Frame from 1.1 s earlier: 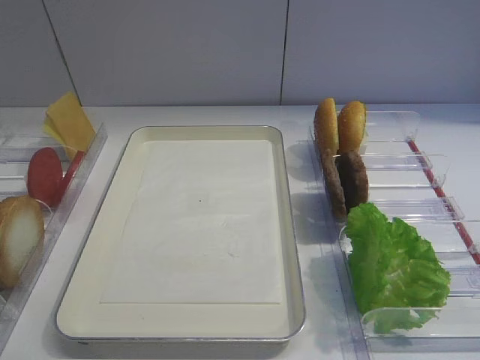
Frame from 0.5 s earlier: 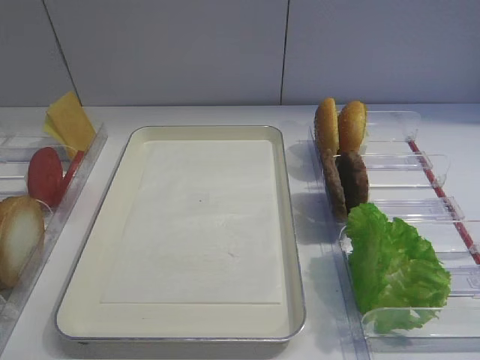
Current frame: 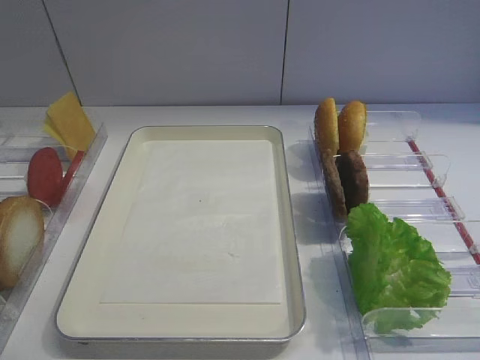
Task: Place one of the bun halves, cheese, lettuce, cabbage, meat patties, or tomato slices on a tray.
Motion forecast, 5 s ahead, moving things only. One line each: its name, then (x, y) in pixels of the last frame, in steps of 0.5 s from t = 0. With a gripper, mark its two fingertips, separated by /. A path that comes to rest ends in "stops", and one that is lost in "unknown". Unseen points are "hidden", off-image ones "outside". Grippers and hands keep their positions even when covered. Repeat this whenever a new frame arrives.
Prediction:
bun half with pale cut face: (20, 241) (20, 241) (20, 241) (20, 241) (21, 241) (19, 200) (136, 186) (206, 218) (205, 229) (202, 232) (194, 244)
black gripper: outside (18, 194)/(0, 200) (23, 208)/(0, 213) (27, 222)/(0, 225) (20, 223)/(0, 227) (7, 183)/(0, 190) (124, 169)/(107, 176) (197, 202)/(179, 209) (191, 217)/(173, 223) (187, 220)/(168, 228) (193, 227)/(151, 238)

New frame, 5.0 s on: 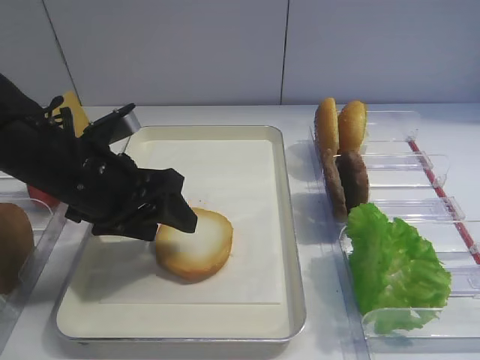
black gripper: (193, 227)/(151, 238) (183, 215)/(141, 220) (136, 190)/(93, 185) (43, 189)/(24, 186) outside outside outside outside outside outside outside

